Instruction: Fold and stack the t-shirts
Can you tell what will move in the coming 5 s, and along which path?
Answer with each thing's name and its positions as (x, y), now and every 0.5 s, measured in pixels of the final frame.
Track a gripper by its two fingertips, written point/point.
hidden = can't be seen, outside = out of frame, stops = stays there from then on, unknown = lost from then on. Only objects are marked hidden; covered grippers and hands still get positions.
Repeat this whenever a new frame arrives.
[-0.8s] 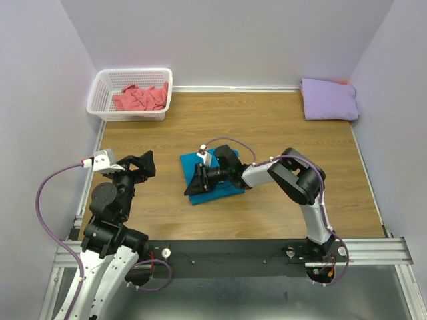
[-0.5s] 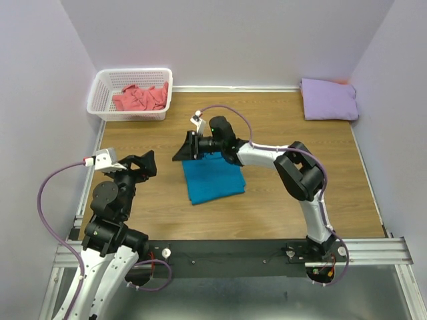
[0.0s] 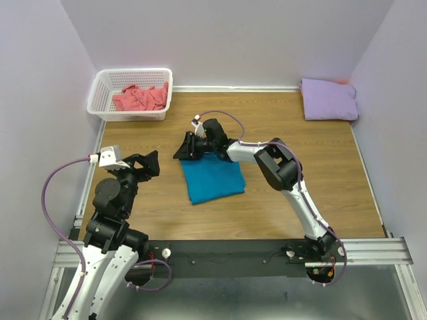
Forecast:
teal folded t-shirt: (213, 175) (213, 175) (213, 175) (213, 175) (213, 175) (212, 175) (211, 174) (217, 168) (234, 153) (250, 137) (272, 120)
robot's left gripper: (136, 154)/(156, 150) (168, 156)/(186, 156) (236, 169)/(247, 177) (238, 184)/(244, 192) (240, 187)/(245, 196) (238, 193)/(238, 193) (237, 188)/(237, 188) (237, 188)/(237, 188) (240, 174)/(247, 180) (186, 141)/(200, 144) (170, 159)/(185, 159)
robot's right gripper: (174, 158)/(178, 159) (221, 125)/(229, 127) (273, 150)/(291, 158) (276, 158)/(294, 166) (272, 162)/(290, 170) (260, 160)/(274, 169) (238, 163)/(249, 173) (218, 168)/(223, 171) (227, 165)/(227, 165) (257, 134)/(257, 134) (289, 102)/(289, 102)

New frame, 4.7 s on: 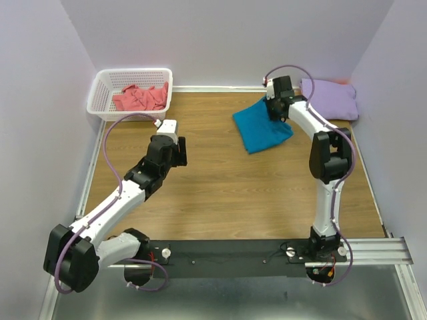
teal folded t-shirt: (263, 125) (279, 116) (295, 106) (309, 97) (316, 94) (321, 92) (326, 95) (329, 96) stops
robot's left gripper: (170, 150)/(185, 151) (169, 160)/(185, 160) (170, 164)/(186, 164) (175, 167)/(191, 168) (179, 169)/(194, 171) (181, 171)/(197, 174) (183, 173)/(198, 175) (184, 174)/(199, 176) (177, 168)/(193, 170) (136, 147)/(156, 141) (104, 164)/(125, 151)
robot's right gripper: (272, 118)/(272, 118) (295, 96)/(295, 96) (311, 89)/(311, 89) (320, 89)/(320, 89) (330, 85)/(330, 85) (337, 82)/(337, 82) (342, 90)/(342, 90) (346, 92)/(362, 91) (354, 85)/(378, 91) (373, 88)/(401, 103) (348, 139)/(376, 150)

